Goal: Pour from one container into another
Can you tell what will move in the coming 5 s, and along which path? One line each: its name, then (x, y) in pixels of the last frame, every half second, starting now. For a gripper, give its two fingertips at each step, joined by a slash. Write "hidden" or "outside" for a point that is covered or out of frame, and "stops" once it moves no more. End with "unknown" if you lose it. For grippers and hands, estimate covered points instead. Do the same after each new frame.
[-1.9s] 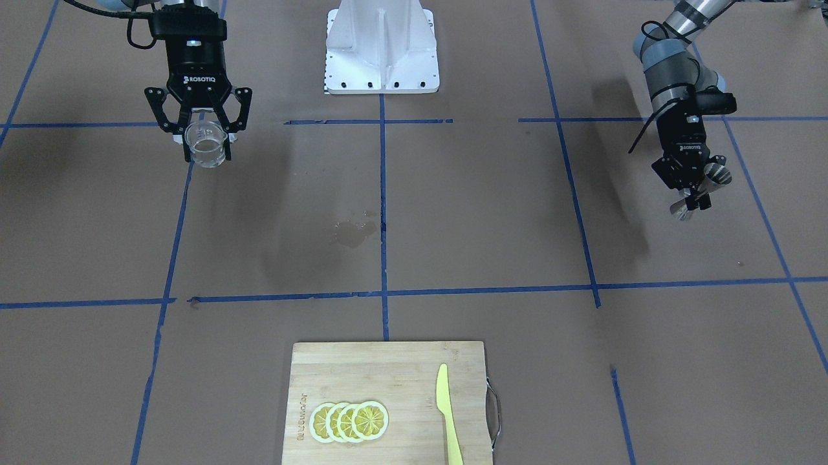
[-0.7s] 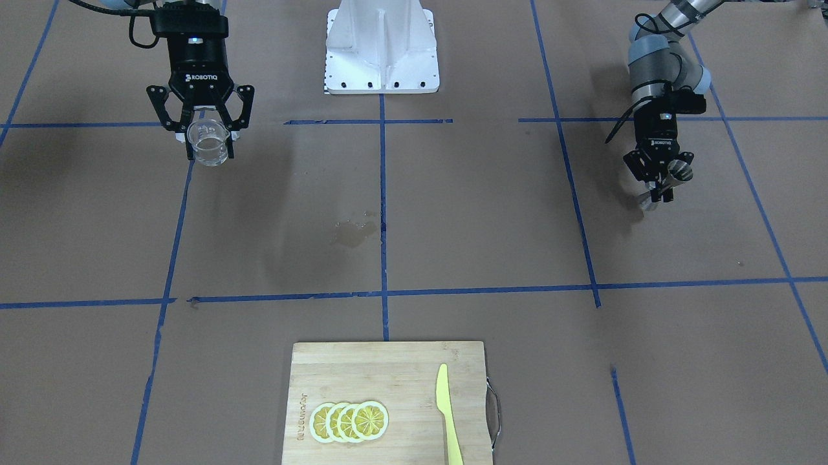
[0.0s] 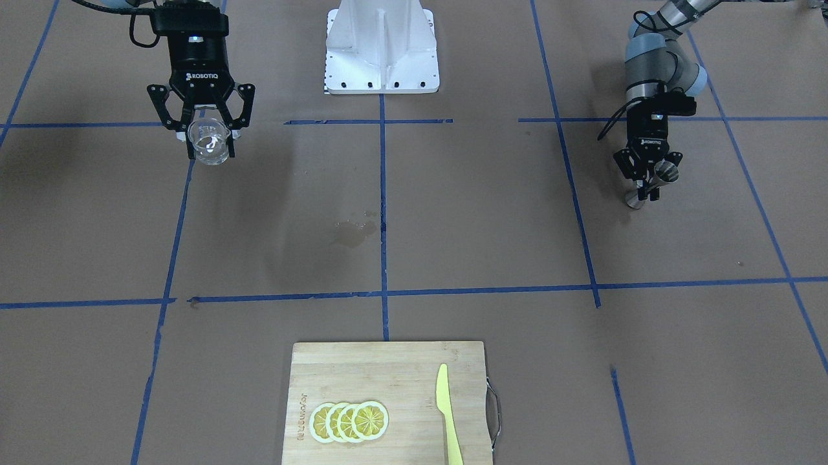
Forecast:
robot's left gripper: (653, 202)/(644, 201) (651, 201)/(641, 201) (660, 198)/(626, 196) (651, 191)/(611, 187) (657, 185)/(617, 181) (655, 174)/(616, 167) (688, 162)/(650, 154) (740, 157)/(702, 150) (772, 155)/(735, 151) (780, 181)/(736, 178) (811, 234)/(758, 230)

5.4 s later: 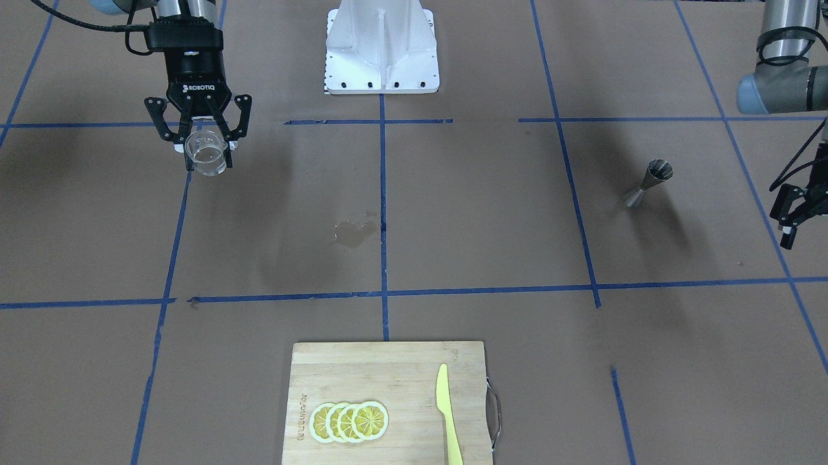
clear glass cup: (206, 149) (189, 178) (173, 207) (166, 222) (173, 216) (180, 210) stops
robot's right gripper: (229, 176)/(196, 178) (228, 204)/(197, 206) (197, 238)/(169, 240) (184, 237)/(157, 239) (197, 224)/(171, 227) (199, 222)/(174, 225) (199, 222)/(174, 225) (200, 222)/(175, 225) (201, 222)/(176, 225) (205, 220)/(173, 224) (208, 210)/(161, 216)

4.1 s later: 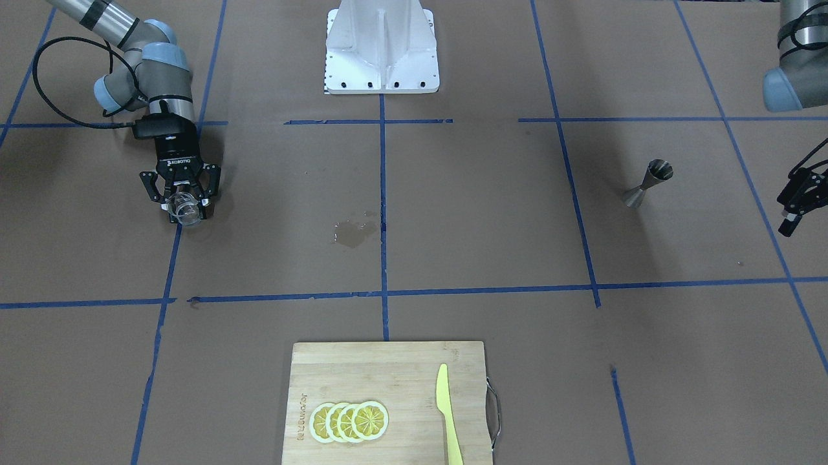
robot's left gripper: outside/(786, 236) outside/(785, 236) outside/(786, 236) outside/(785, 236) outside/(786, 235) outside/(786, 234) outside/(786, 231) outside/(789, 227) outside outside outside
robot's right gripper: (201, 222)/(176, 225) (207, 218)/(171, 223) (206, 208)/(159, 214) (199, 191)/(152, 198) (170, 172)/(124, 180) (128, 173)/(81, 181) (54, 207)/(0, 215) outside outside outside outside

